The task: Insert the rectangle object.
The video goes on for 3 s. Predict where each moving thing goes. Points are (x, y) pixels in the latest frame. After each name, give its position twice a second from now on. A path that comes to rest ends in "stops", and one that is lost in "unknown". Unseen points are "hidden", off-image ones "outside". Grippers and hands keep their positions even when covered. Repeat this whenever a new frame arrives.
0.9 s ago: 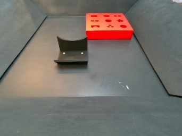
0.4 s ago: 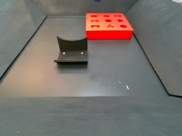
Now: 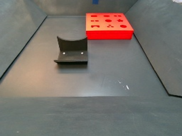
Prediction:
blue rectangular peg: (96, 2) (96, 4) (95, 7) stops

